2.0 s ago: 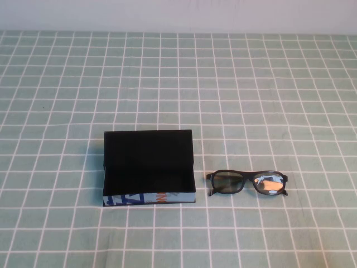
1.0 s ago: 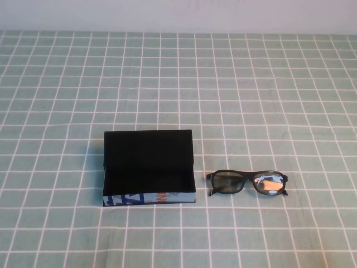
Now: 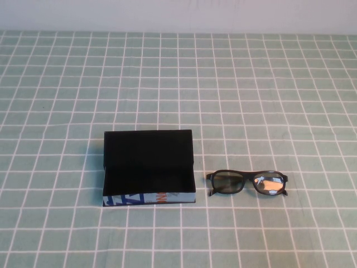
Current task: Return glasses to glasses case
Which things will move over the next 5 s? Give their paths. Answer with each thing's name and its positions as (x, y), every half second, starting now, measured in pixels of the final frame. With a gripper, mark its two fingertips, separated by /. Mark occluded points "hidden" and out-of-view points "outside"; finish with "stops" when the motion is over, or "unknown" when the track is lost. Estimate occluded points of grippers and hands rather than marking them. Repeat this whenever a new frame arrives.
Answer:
black framed glasses: (248, 183) (248, 183) (248, 183) (248, 183) (248, 183) (248, 183) (248, 183) (226, 179) (188, 170) (151, 162) (153, 174)
robot's left gripper: outside outside outside outside (6, 160)/(6, 160) (27, 165)/(27, 165) (27, 167)/(27, 167) (25, 167)/(25, 167) (23, 168)/(23, 168) stops
robot's right gripper: outside outside outside outside (278, 134)/(278, 134) (257, 168)/(259, 158) (245, 179)/(248, 165) (243, 178)/(244, 177) (211, 112)/(211, 112) (149, 160)/(149, 159) (152, 173)/(152, 170)

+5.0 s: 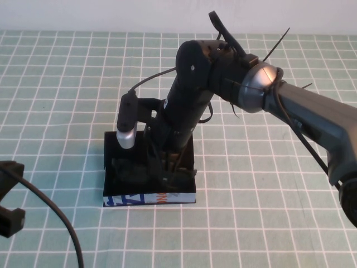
black glasses case: (150, 168) (151, 174) (151, 174) (151, 174) (151, 174) (151, 175) (149, 180) (147, 185) (147, 189) (147, 192) (146, 187)
black framed glasses: (153, 174) (151, 189) (151, 189) (150, 189) (150, 189) (149, 190) hidden hidden hidden hidden hidden
robot's left gripper: (21, 170)/(21, 170) (41, 181)/(41, 181) (114, 210)/(114, 210) (151, 215)/(151, 215) (152, 212)/(152, 212) (152, 207)/(152, 207) (152, 207)/(152, 207) (152, 207)/(152, 207) (113, 228)/(113, 228) outside outside
robot's right gripper: (152, 173)/(152, 170) (145, 150)/(146, 144) (163, 105)/(163, 105) (174, 113)/(174, 113) (169, 125)/(169, 124) (167, 136)/(167, 135) (153, 132)/(153, 132) (141, 168)/(141, 168) (144, 161)/(144, 161) (230, 36)/(230, 36) outside

